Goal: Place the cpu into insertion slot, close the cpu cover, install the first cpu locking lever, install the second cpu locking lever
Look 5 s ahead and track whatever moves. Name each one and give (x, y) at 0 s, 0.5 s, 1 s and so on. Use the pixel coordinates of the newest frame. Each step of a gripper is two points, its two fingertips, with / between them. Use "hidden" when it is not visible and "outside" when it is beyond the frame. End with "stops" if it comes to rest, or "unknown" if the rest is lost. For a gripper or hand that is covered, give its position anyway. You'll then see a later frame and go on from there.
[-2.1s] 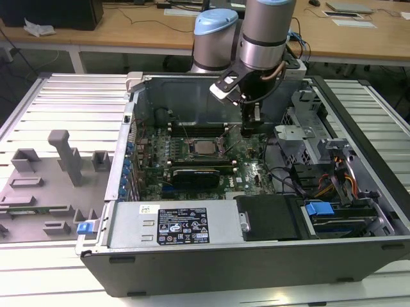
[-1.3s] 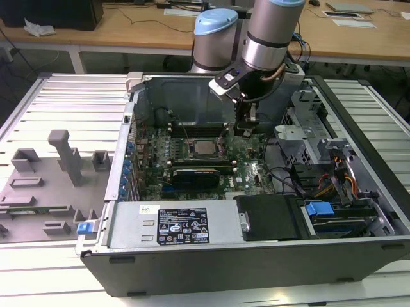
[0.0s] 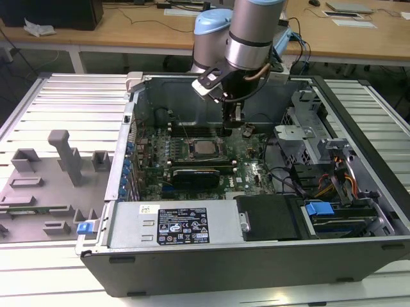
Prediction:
metal CPU socket cover: (214, 139) (209, 144) (206, 146) stops
gripper: (226, 135)/(226, 135) (222, 135)/(222, 135) (219, 135)/(219, 135) (213, 137)/(213, 136) (210, 138)/(210, 138) (208, 140)/(208, 140) (208, 143)/(208, 143) stops

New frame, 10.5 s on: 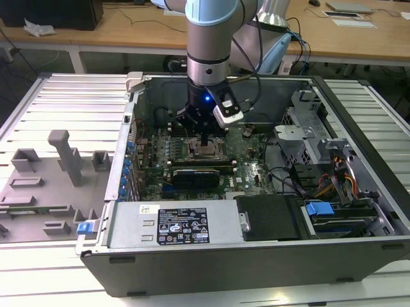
gripper: (204, 144)/(204, 144) (204, 145)/(204, 145) (204, 145)/(204, 145) (202, 145)/(202, 145) (201, 145)/(201, 145) (198, 146)/(198, 146) stops

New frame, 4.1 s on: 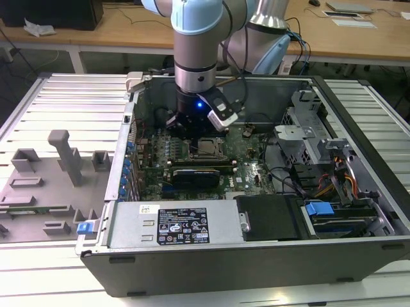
gripper: (195, 149)/(194, 149) (196, 149)/(195, 149) (196, 148)/(196, 148) (197, 147)/(196, 147) (197, 147)/(197, 147) (205, 147)/(205, 147) (206, 147)/(206, 147) (207, 145)/(207, 145) (208, 140)/(208, 140) stops

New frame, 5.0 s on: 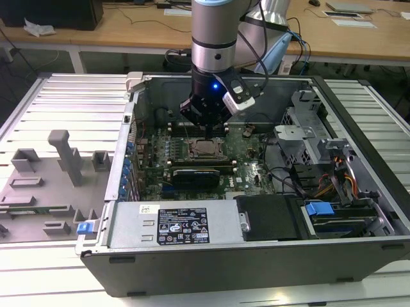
gripper: (208, 137)/(208, 137) (208, 137)/(208, 137) (208, 137)/(208, 137) (208, 137)/(208, 137) (209, 135)/(208, 135) (209, 134)/(208, 134) (206, 134)/(206, 134) (201, 134)/(201, 134) (194, 134)/(194, 134) (190, 134)/(189, 134) (183, 132)/(183, 132)

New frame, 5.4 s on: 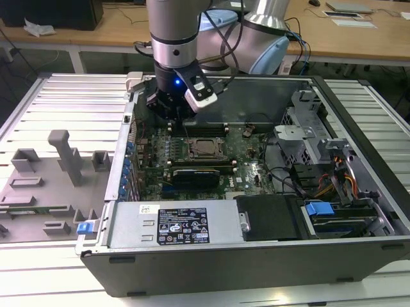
thin metal CPU locking lever: (184, 128) (184, 128) (184, 128) (184, 128) (188, 128) (197, 130) (200, 132) stops
gripper: (180, 130)/(180, 130) (177, 126)/(177, 126) (177, 120)/(176, 120) (177, 120)/(177, 120) (183, 120)/(183, 120) (191, 120)/(190, 120) (198, 120)/(198, 120) (200, 120)/(200, 120) (206, 121)/(206, 121) (209, 121)/(208, 121) (208, 124)/(208, 124)

